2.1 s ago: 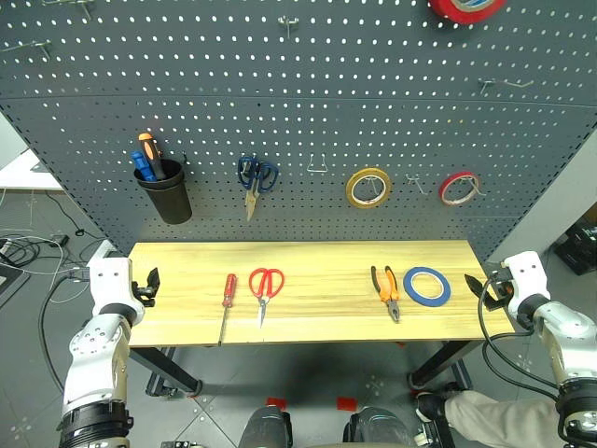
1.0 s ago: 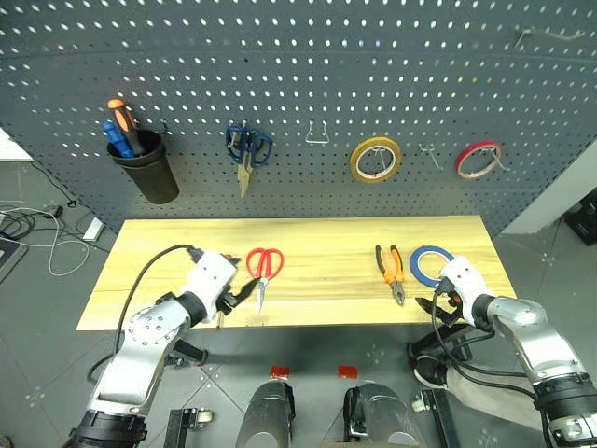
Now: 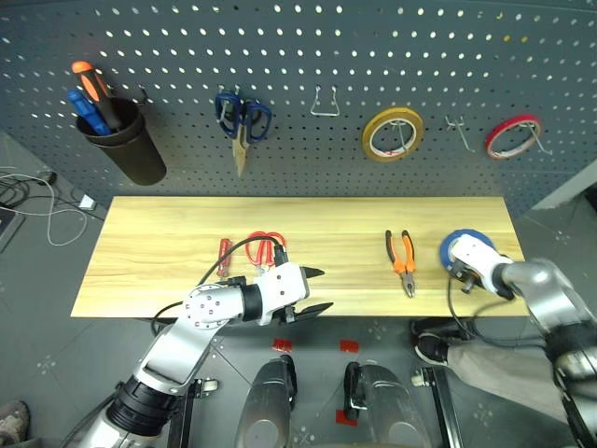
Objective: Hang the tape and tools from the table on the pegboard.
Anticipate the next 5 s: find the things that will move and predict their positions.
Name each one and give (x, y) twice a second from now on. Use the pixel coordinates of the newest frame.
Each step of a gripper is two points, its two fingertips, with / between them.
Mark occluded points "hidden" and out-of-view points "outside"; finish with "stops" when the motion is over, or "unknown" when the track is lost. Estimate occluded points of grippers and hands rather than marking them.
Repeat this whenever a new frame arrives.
blue tape roll: (467, 252) (470, 197) (457, 145) (442, 136) (437, 136) (437, 135) (441, 138) stops
orange-handled pliers: (402, 261) (397, 259) (394, 257) (395, 258) (392, 256) (385, 250) (338, 128) (301, 34) (304, 54) (320, 71) (321, 88)
red-handled scissors: (265, 259) (258, 261) (255, 261) (257, 259) (255, 260) (253, 260) (256, 260) stops
left gripper: (334, 303)/(325, 273) (347, 267)/(333, 239) (347, 251)/(331, 224) (302, 319)/(300, 285) (307, 317)/(302, 284) (303, 312)/(294, 283) (279, 261)/(260, 240) (262, 220)/(236, 205) (273, 213)/(248, 198) (278, 225)/(250, 212) (274, 254)/(241, 246)
right gripper: (448, 264)/(455, 257) (449, 219)/(456, 213) (424, 191)/(437, 185) (384, 260)/(411, 256) (385, 260)/(403, 257) (383, 257)/(392, 255) (337, 144)/(346, 141) (301, 59)/(310, 55) (302, 85)/(312, 81) (314, 107)/(332, 105) (308, 172)/(340, 159)

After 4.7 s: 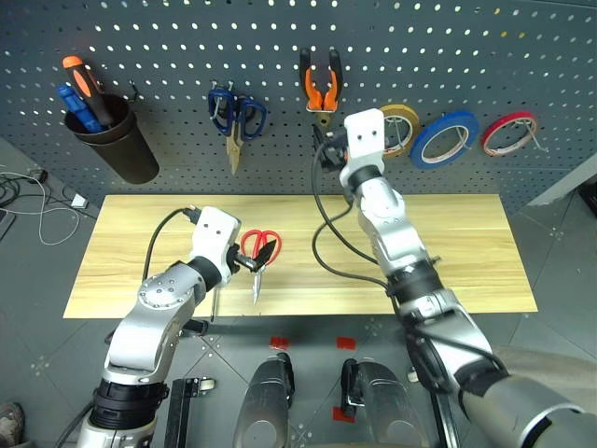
orange-handled pliers: (322, 88) (321, 88) (320, 89) (318, 90) (318, 90) (316, 90) (310, 90) (313, 90) (316, 90) stops
red-handled scissors: (259, 259) (259, 259) (260, 258) (261, 257) (241, 238) (219, 167) (219, 136) (226, 134) (228, 133) stops
red-handled screwdriver: (217, 272) (217, 271) (218, 271) (217, 272) (217, 272) (215, 273) (212, 275) (214, 274) (201, 260) (171, 234) (102, 131)
left gripper: (277, 239)/(243, 230) (272, 268)/(240, 261) (267, 278)/(243, 274) (263, 270)/(252, 269) (237, 249)/(231, 248) (213, 188)/(206, 186) (238, 186)/(195, 174) (236, 246)/(188, 239) (211, 260)/(181, 258) (178, 238)/(163, 237) (108, 133)/(100, 134)
right gripper: (314, 124)/(351, 122) (302, 213)/(331, 192) (303, 270)/(326, 237) (318, 280)/(338, 245) (308, 260)/(336, 218) (302, 236)/(336, 191) (300, 225)/(335, 181) (283, 249)/(313, 206) (273, 268)/(299, 222) (276, 274)/(299, 226) (273, 267)/(297, 218)

